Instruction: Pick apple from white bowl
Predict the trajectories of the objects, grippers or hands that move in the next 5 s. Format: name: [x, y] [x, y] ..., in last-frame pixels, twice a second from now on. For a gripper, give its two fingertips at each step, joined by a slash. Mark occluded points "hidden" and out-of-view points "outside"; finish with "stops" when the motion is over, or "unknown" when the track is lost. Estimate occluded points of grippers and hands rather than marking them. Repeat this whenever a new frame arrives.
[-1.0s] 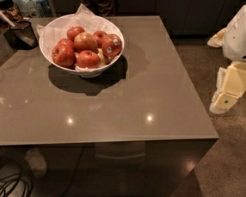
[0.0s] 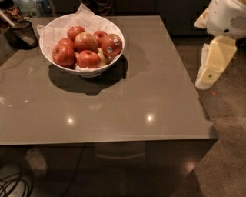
robot gripper: [200, 86]/[196, 25] [181, 67]/[178, 9] [165, 61]/[163, 3] [149, 53]/[150, 1] [139, 48]/[140, 0] [130, 44]/[132, 0] [120, 38]/[122, 0] [117, 39]/[119, 1] [114, 40]/[115, 6] [112, 41]/[113, 11] [110, 44]/[111, 15]

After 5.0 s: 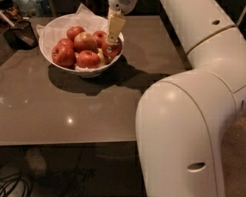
red apple with stickers: [112, 45] [112, 45] [112, 45] [112, 45] [112, 45] [112, 45] [112, 45] [111, 44] [109, 42] [105, 35] [102, 29]
robot gripper: [110, 44]/[111, 15] [110, 48]/[111, 19] [110, 51]/[112, 23] [110, 53]/[112, 26] [110, 55]/[112, 28] [110, 56]/[112, 32] [110, 53]/[111, 38] [109, 52]/[111, 37] [107, 50]/[109, 34] [104, 44]/[106, 27] [100, 38]/[103, 21]

